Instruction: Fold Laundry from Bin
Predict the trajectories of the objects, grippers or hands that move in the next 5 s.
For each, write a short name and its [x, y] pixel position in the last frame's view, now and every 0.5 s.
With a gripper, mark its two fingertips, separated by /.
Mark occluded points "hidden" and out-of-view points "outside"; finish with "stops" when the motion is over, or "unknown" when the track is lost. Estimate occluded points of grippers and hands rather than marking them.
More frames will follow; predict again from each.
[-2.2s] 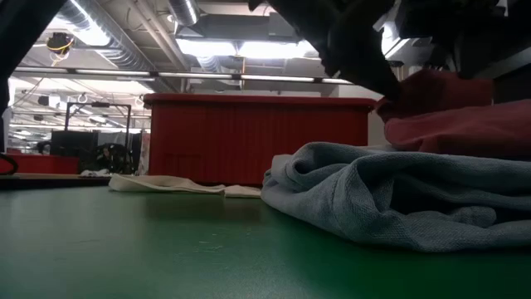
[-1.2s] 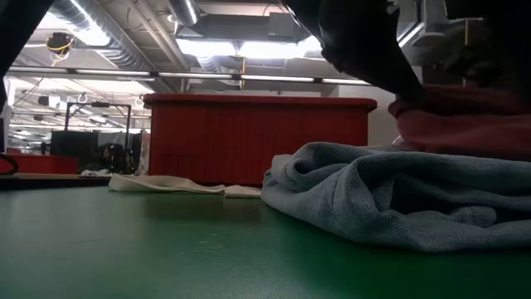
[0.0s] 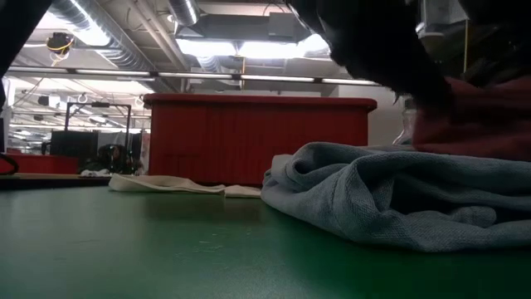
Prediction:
folded dark red garment: [480, 121] [480, 123] [479, 125] [477, 130] [477, 138] [476, 143] [476, 140] [477, 143] [478, 148] [475, 145] [475, 146]
robot's left gripper: [449, 98]/[449, 98] [451, 116]/[451, 116] [442, 122]/[447, 121] [437, 73]/[444, 73] [437, 118]/[446, 118] [422, 149]/[429, 152] [436, 104]/[445, 103] [452, 141]/[461, 145] [437, 159]/[444, 165] [439, 86]/[448, 86] [418, 141]/[425, 144]
robot's right gripper: outside outside outside outside outside outside outside outside/[508, 139] outside/[520, 150] outside/[499, 101] outside/[510, 142]

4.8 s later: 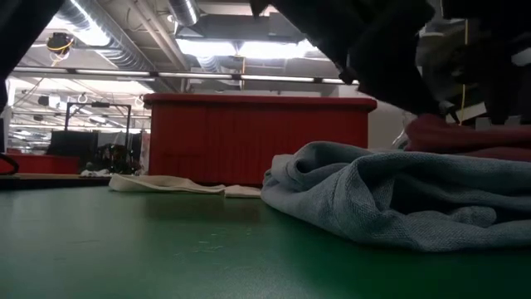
robot's left gripper: [428, 112]/[437, 114] [407, 146]/[414, 149] [433, 112]/[442, 113] [438, 129]/[447, 130] [446, 113]/[457, 113] [407, 52]/[412, 48] [326, 40]/[328, 38] [262, 86]/[265, 86] [221, 100]/[225, 101] [207, 120]/[213, 120] [194, 124]/[200, 125]
robot's right gripper: outside/[501, 120] outside/[522, 159] outside/[508, 111] outside/[508, 111] outside/[506, 110] outside/[507, 111] [522, 107]/[480, 113] [457, 119]/[431, 120] [400, 130]/[389, 129] [387, 133]/[380, 132] [389, 132]/[381, 132]

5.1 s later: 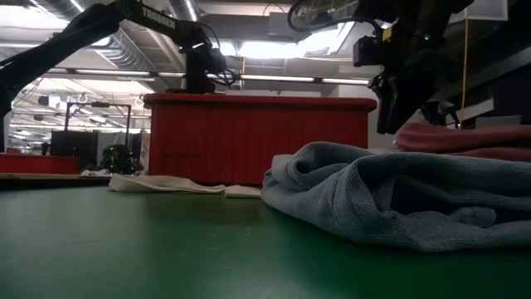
pink button-up shirt: hidden hidden hidden hidden [246, 100] [251, 60] [232, 43] [245, 50] [249, 54] [242, 54] [235, 54]
robot's left gripper: [194, 124]/[200, 125] [186, 139]/[192, 141] [207, 142]/[207, 142] [239, 111]/[239, 111] [254, 43]/[254, 43] outside outside outside outside outside outside
robot's right gripper: [388, 132]/[380, 132] [384, 130]/[376, 130] [379, 128]/[372, 128] [374, 126]/[367, 126] [372, 126]/[365, 126] [342, 86]/[340, 85] [308, 6]/[312, 6] outside [308, 13]/[307, 15] [292, 25]/[294, 25] [271, 18]/[275, 19]

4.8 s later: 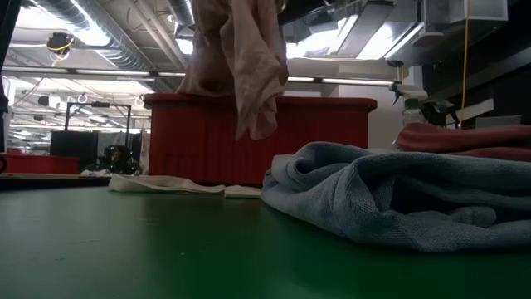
pink button-up shirt: [237, 54] [234, 54] [239, 56] [234, 66] [229, 77] [190, 77] [177, 76] [178, 82] [209, 96] [280, 115] [290, 132]
robot's left gripper: outside outside outside outside outside outside outside outside outside [189, 13]/[189, 13] [232, 90]/[232, 90]
robot's right gripper: [280, 21]/[282, 22] [268, 22]/[271, 22] [281, 20]/[282, 20] outside outside outside outside outside outside outside [404, 7]/[405, 7]

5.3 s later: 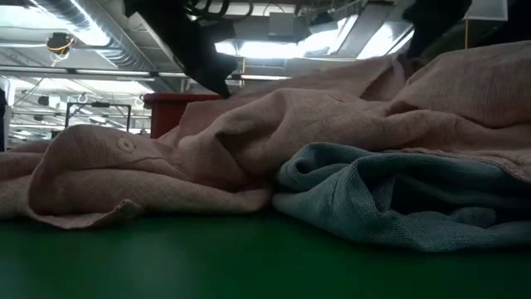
pink button-up shirt: [290, 140] [290, 142] [289, 143] [285, 143] [280, 143] stops
robot's left gripper: [229, 97]/[230, 97] [237, 88]/[242, 87] [147, 56]/[145, 40] outside outside outside [43, 84]/[43, 84] [121, 76]/[121, 76] [151, 86]/[151, 86] [158, 85]/[158, 85] [166, 84]/[166, 84]
robot's right gripper: [410, 57]/[410, 56] [417, 77]/[417, 76] [419, 80]/[419, 79] [421, 81]/[421, 81] [421, 82]/[421, 81] [421, 82]/[421, 81] [421, 83]/[421, 80] [416, 70]/[417, 67] [404, 15]/[408, 36] [410, 71]/[417, 85] [425, 83]/[417, 98]

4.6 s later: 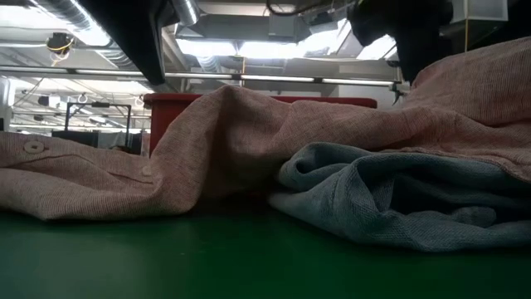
pink button-up shirt: [278, 143] [278, 143] [278, 143] [279, 144] [277, 146] [265, 149] [260, 143] [255, 146] [249, 149] [245, 152] [245, 152]
robot's left gripper: [160, 85]/[160, 85] [166, 84]/[166, 84] [164, 84]/[164, 84] [124, 128]/[124, 128] [22, 223]/[22, 223] outside outside outside outside [93, 126]/[93, 126] [206, 84]/[206, 84]
robot's right gripper: [408, 78]/[416, 91] [428, 83]/[414, 98] [435, 87]/[408, 96] [432, 88]/[411, 94] [435, 85]/[432, 86] outside outside outside outside outside outside

